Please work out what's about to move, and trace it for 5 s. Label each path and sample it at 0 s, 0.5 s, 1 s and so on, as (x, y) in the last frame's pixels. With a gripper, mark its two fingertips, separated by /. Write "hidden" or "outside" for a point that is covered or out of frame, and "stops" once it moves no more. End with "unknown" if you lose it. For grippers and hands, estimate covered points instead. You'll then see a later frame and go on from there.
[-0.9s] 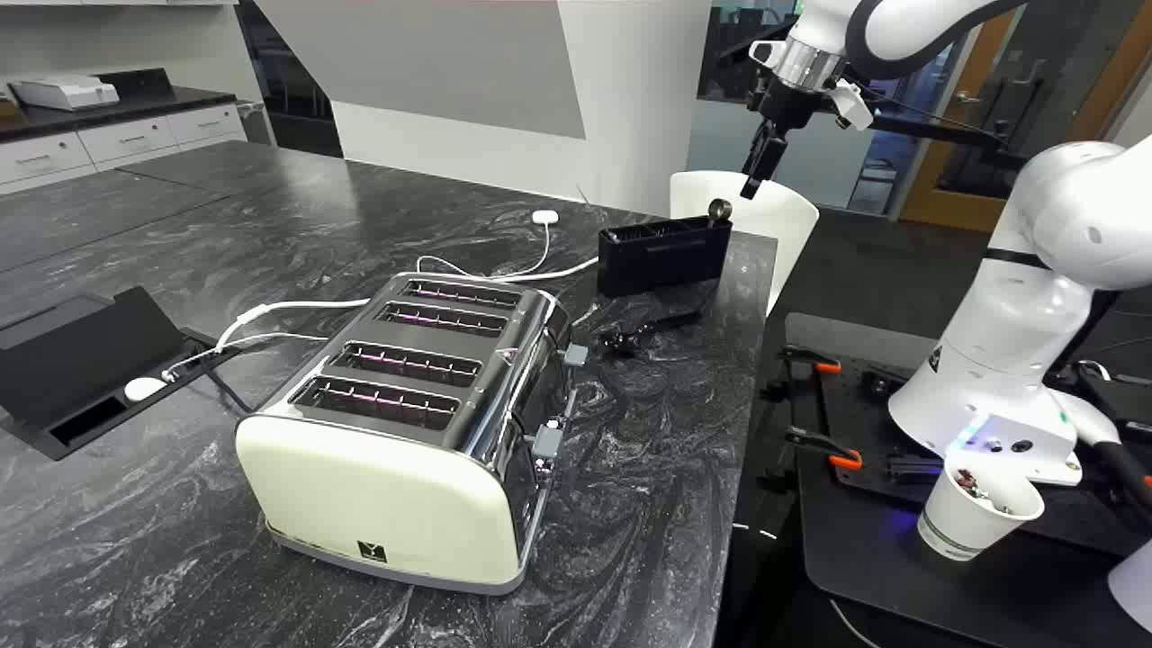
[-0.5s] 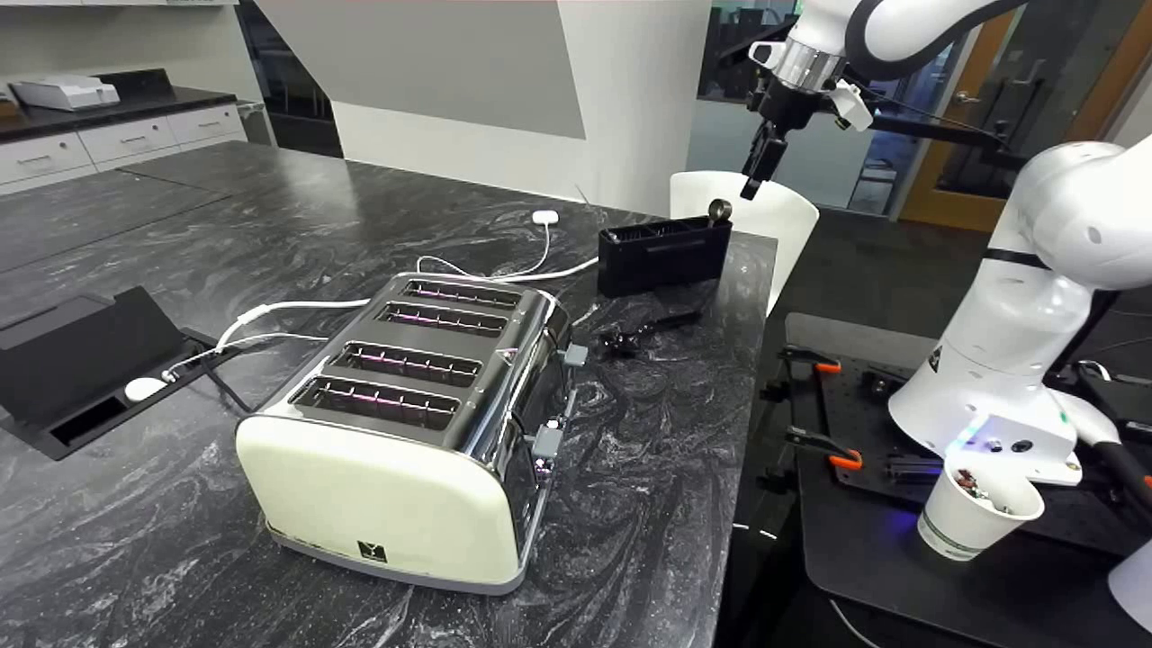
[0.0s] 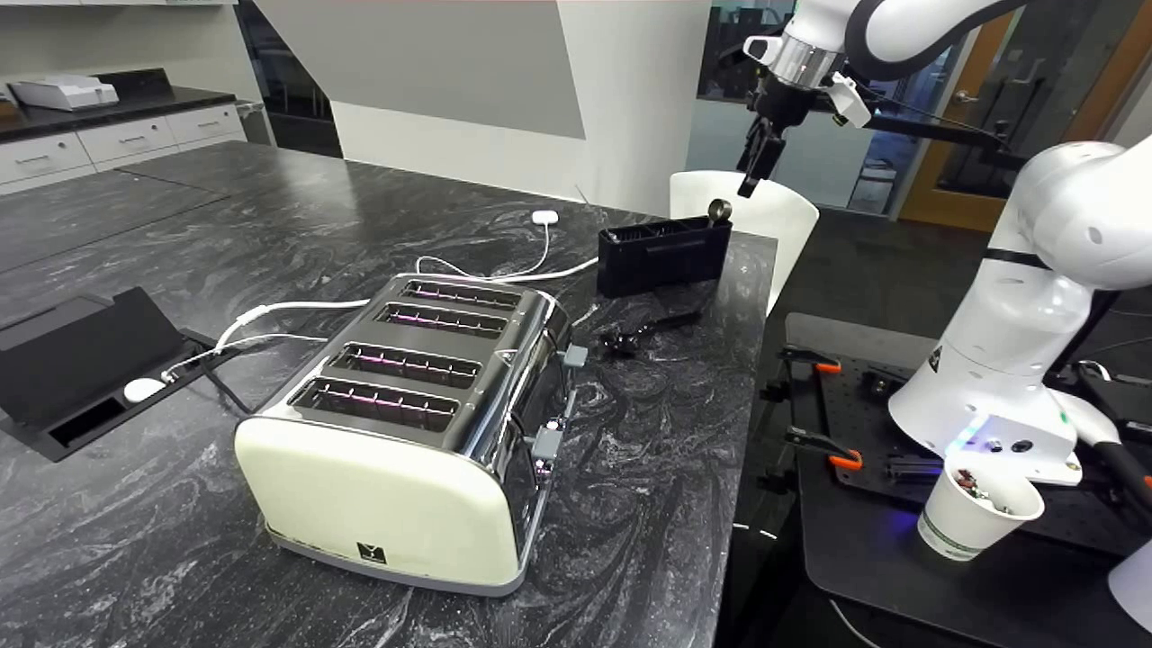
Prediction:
black pasta spoon: (644, 335) (644, 335) (644, 335) (644, 335) (644, 335) (644, 335) (647, 339) (656, 355) (669, 395) (664, 450) (636, 496)
gripper: (741, 170)/(743, 194) (699, 177)/(718, 211) (661, 233)/(695, 268) (656, 244)/(692, 279) (642, 278)/(680, 311) (643, 303)/(682, 331) (649, 321)/(666, 333) (653, 330)/(663, 336) (677, 382)/(692, 386) (665, 433)/(682, 438) (637, 466)/(654, 472)

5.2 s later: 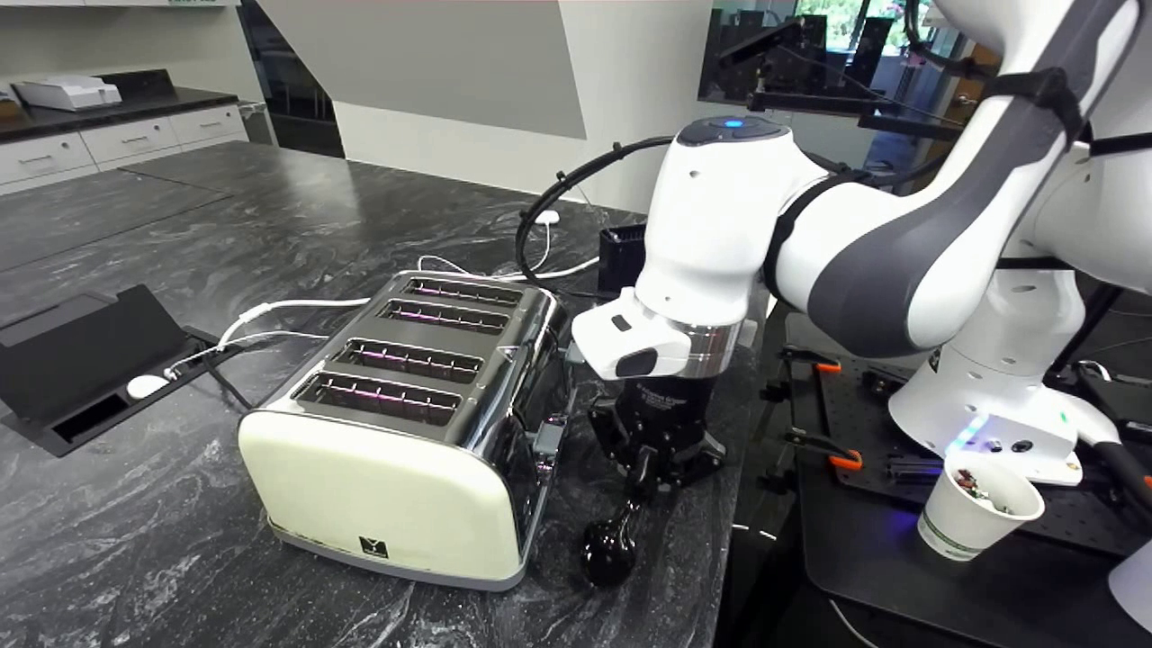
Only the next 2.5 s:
black pasta spoon: (625, 515) (611, 543) stops
gripper: (629, 487)/(646, 495) (613, 518)/(635, 528) (585, 499)/(651, 533) (576, 446)/(652, 492) (615, 375)/(691, 423) (667, 264)/(732, 310)

